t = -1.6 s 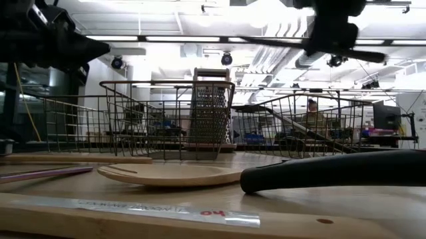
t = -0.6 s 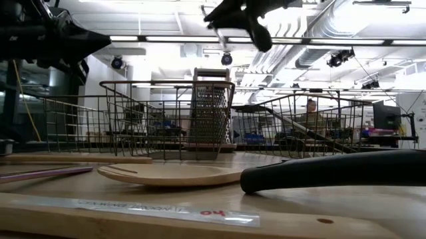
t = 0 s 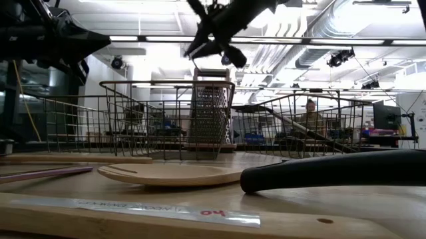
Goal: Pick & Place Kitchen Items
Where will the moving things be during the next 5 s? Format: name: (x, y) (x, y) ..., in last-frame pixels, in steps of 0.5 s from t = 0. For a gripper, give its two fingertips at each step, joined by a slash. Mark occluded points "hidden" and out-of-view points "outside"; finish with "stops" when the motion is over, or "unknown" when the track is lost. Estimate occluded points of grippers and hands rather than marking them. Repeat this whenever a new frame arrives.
dark metal table knife: (194, 62) (191, 87) (187, 110) (182, 128) (176, 146) (174, 153) stops
robot's left gripper: (109, 33)/(109, 31) (109, 33)/(108, 31) (109, 34)/(108, 33) (109, 36)/(108, 35) (109, 37)/(108, 35) (108, 40)/(108, 39) (107, 49)/(107, 48) stops
robot's right gripper: (187, 56)/(188, 58) (182, 96)/(183, 97) (182, 101)/(184, 103) (181, 99)/(185, 103) (205, 62)/(211, 68) (267, 60)/(273, 64) (296, 68)/(312, 73) (306, 85)/(324, 92) (294, 87)/(314, 95) (289, 88)/(309, 95) (310, 134)/(331, 134)

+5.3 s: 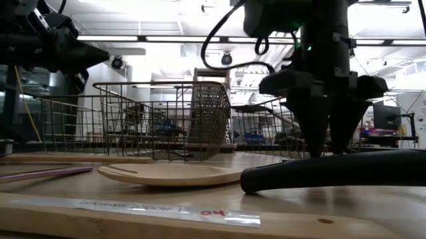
shiny silver table knife: (319, 165) (319, 165) (319, 165) (321, 164) (316, 145) (282, 95) (232, 51) (200, 34) (191, 48) (189, 72) (193, 101)
robot's right gripper: (319, 154)/(339, 152) (316, 171)/(341, 168) (327, 178)/(344, 176) (336, 178)/(340, 177) (331, 149)/(335, 149) (284, 85)/(287, 87) (216, 34)/(218, 37) (194, 19)/(196, 21) (192, 41)/(193, 43) (183, 67)/(185, 69) (185, 97)/(187, 98)

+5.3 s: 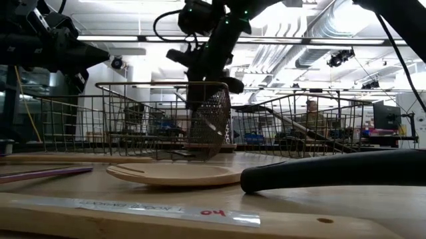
dark metal table knife: (175, 153) (177, 152) (171, 152) (167, 152) (164, 152) stops
shiny silver table knife: (196, 113) (194, 118) (191, 122) (188, 123) (183, 120) (178, 111) (174, 108) (173, 115) (174, 118) (173, 118) (172, 123)
dark wire basket: (94, 125) (94, 125) (91, 124) (88, 124) stops
robot's right gripper: (191, 107)/(193, 108) (188, 111)/(190, 112) (185, 111)/(187, 112) (182, 117)/(184, 118) (176, 111)/(178, 112) (173, 103)/(175, 104) (167, 91)/(170, 93) (171, 105)/(174, 107) stops

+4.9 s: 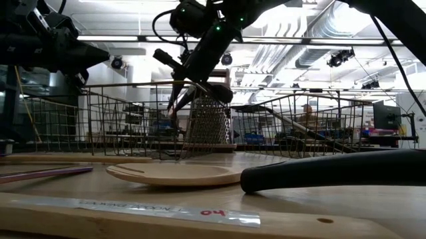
dark metal table knife: (163, 153) (163, 153) (163, 154) (162, 154) (162, 154) (162, 154) (162, 154) (162, 154) (164, 154) (173, 154) (180, 153)
shiny silver table knife: (173, 119) (166, 140) (163, 153) (164, 154) (165, 155) (165, 155) (165, 155) (165, 155) (167, 155) (173, 154) (178, 154)
robot's right gripper: (171, 106)/(175, 108) (170, 105)/(175, 108) (165, 102)/(174, 108) (154, 85)/(164, 93) (155, 69)/(162, 77) (163, 77)/(168, 82) (168, 82)/(168, 82) (183, 92)/(183, 92) (198, 99)/(198, 99) (209, 105)/(209, 105) (214, 103)/(214, 103)

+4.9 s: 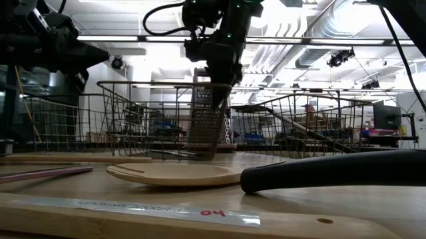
robot's right gripper: (216, 106)/(216, 106) (211, 74)/(211, 74) (211, 48)/(211, 48) (236, 44)/(236, 44) (279, 53)/(279, 53) (314, 55)/(314, 55) (326, 46)/(326, 46) (340, 53)/(340, 53) (340, 53)/(340, 53) (364, 53)/(364, 54) outside

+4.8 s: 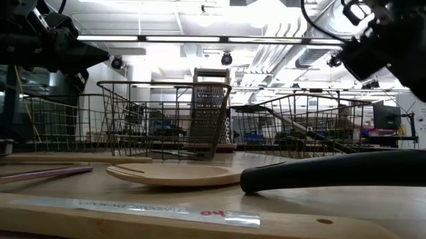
robot's right gripper: (411, 82)/(411, 82) outside outside outside outside outside outside outside outside outside outside

